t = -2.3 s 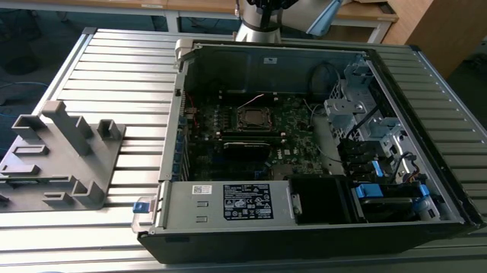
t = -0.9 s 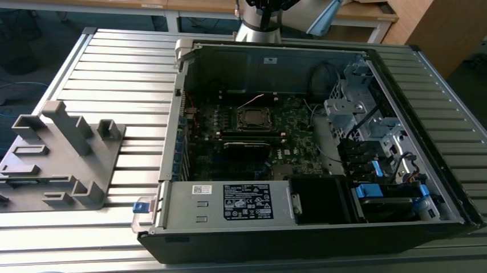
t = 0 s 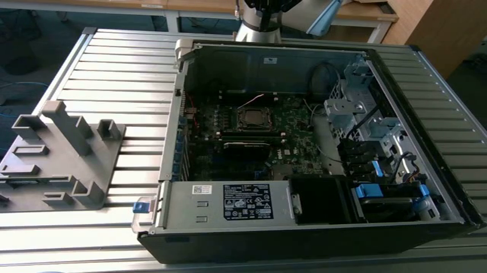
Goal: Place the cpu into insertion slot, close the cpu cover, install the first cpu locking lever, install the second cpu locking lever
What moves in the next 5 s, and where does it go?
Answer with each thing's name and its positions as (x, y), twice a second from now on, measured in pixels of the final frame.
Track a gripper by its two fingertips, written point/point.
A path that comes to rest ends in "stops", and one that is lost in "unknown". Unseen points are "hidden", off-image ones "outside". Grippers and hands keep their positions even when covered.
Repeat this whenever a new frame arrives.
gripper: (262, 35)/(262, 35) (262, 39)/(261, 39) (261, 43)/(261, 43) (261, 45)/(261, 45) (261, 45)/(261, 45) (261, 46)/(261, 46) (261, 47)/(260, 47) stops

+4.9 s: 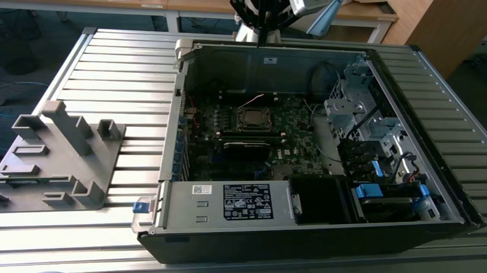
gripper: (260, 50)/(260, 50) (260, 50)/(260, 50) (260, 52)/(260, 52) (260, 53)/(260, 53) (260, 55)/(260, 55) (260, 57)/(259, 57) (259, 61)/(259, 61) stops

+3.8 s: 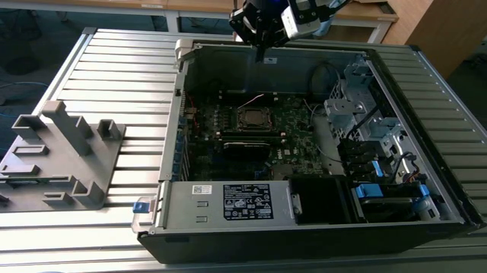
gripper: (259, 64)/(259, 64) (259, 64)/(259, 64) (259, 64)/(259, 64) (259, 65)/(259, 65) (258, 68)/(258, 67) (258, 71)/(258, 71) (258, 74)/(257, 74) (257, 77)/(257, 77) (257, 80)/(257, 80) (257, 83)/(256, 83) (256, 86)/(256, 86)

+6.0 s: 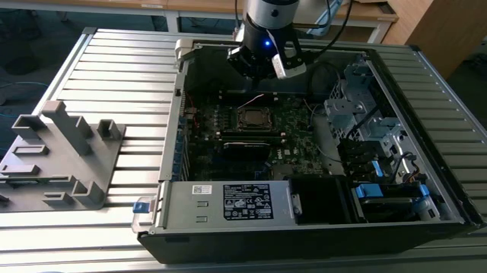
gripper: (256, 89)/(256, 89) (256, 91)/(255, 91) (255, 93)/(255, 93) (255, 95)/(255, 95) stops

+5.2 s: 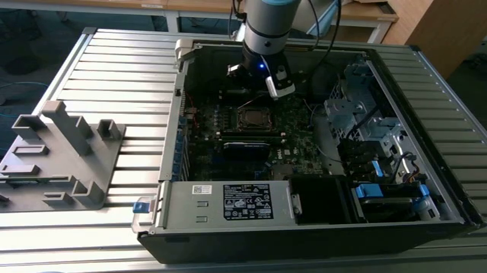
gripper: (253, 98)/(253, 98) (255, 98)/(255, 98) (255, 99)/(255, 98) (257, 100)/(257, 100) (259, 101)/(259, 101) stops

